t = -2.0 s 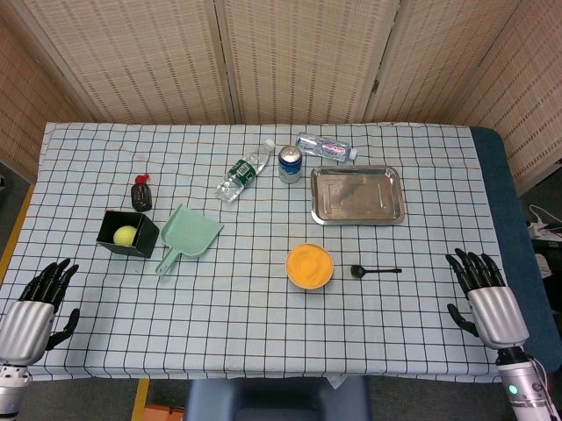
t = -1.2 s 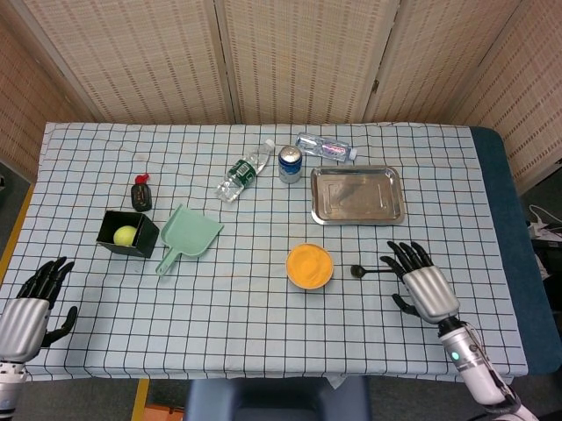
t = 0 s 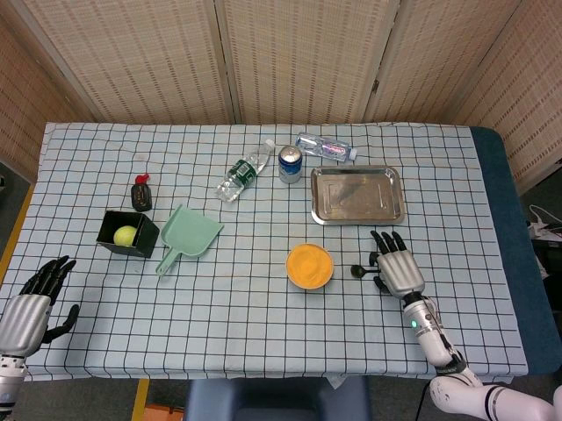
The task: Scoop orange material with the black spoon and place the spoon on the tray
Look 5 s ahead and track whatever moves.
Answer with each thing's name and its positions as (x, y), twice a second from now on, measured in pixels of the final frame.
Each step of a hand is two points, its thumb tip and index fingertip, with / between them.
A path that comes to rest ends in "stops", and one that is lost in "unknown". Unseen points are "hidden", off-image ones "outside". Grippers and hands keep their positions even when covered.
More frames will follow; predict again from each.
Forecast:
black spoon: (375, 271) (375, 271) (375, 271) (375, 271) (376, 271) (364, 260) (334, 246) (323, 250) (323, 256) stops
right robot hand: (376, 278)/(371, 265) (372, 277)/(369, 268) (371, 275)/(367, 269) (370, 275)/(367, 270) (370, 275)/(367, 270) (358, 264)/(356, 260) (329, 251)/(326, 246) (319, 254)/(314, 248) (319, 259)/(313, 249) (333, 256)/(326, 244) (349, 253)/(342, 237)

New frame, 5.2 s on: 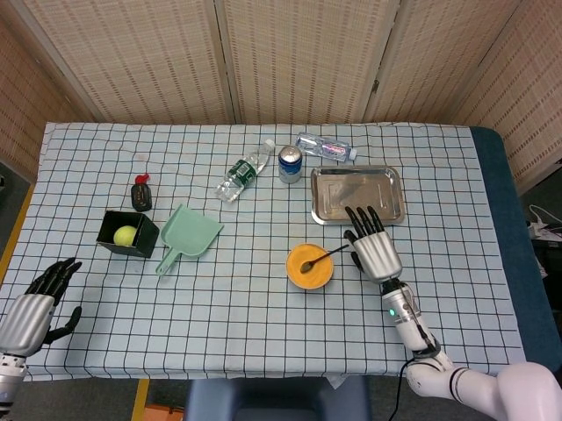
right robot hand: (353, 253)/(345, 236) (349, 253)/(344, 244) (344, 251)/(343, 246) (345, 249)/(343, 244) (345, 247)/(343, 243) (344, 247)/(343, 243) (343, 247)/(342, 243) (343, 246)/(341, 242) (345, 241)/(341, 236) (347, 239)/(343, 234) (337, 242)/(332, 236)

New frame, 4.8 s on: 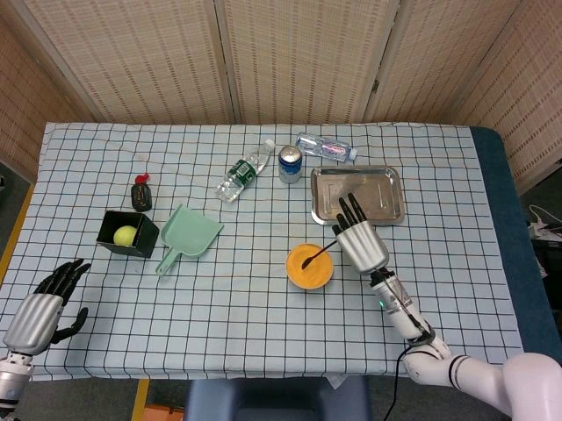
black spoon: (323, 251) (314, 253) (319, 259) (321, 255) (317, 252) (321, 256) (328, 260) (335, 262) (331, 260) (323, 250) (331, 260)
right robot hand: (341, 241)/(336, 235) (330, 244)/(325, 238) (335, 250)/(331, 245) (337, 244)/(332, 238) (333, 241)/(328, 235) (337, 246)/(332, 240) (345, 250)/(340, 244) (352, 250)/(348, 244) (347, 247)/(342, 241) (341, 239)/(336, 234) (349, 248)/(344, 242)

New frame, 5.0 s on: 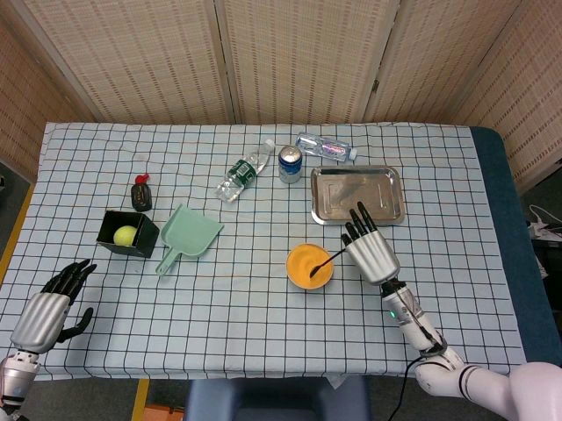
black spoon: (331, 260) (328, 261) (327, 249) (325, 243) (319, 247) (319, 256) (327, 256) (325, 251) (335, 236) (350, 210) (351, 206)
right robot hand: (349, 248)/(344, 242) (344, 250)/(340, 245) (344, 240)/(340, 235) (347, 233)/(343, 228) (336, 239)/(332, 232) (336, 249)/(332, 243) (345, 246)/(341, 239) (344, 240)/(340, 235) (358, 227)/(355, 221) (374, 206)/(372, 199) (375, 203)/(373, 196)

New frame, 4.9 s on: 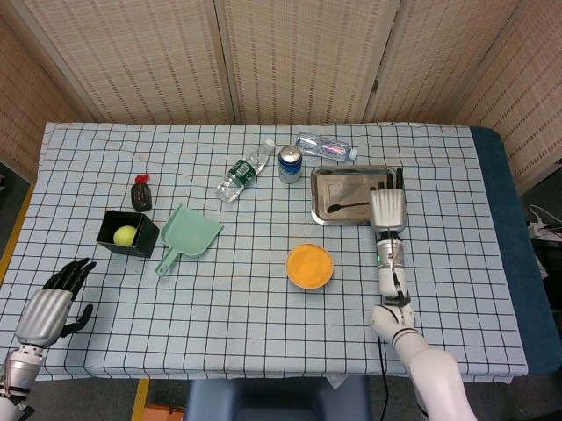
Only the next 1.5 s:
right robot hand: (375, 203)/(372, 196) (377, 201)/(375, 195) (376, 210)/(374, 168) (364, 216)/(362, 174)

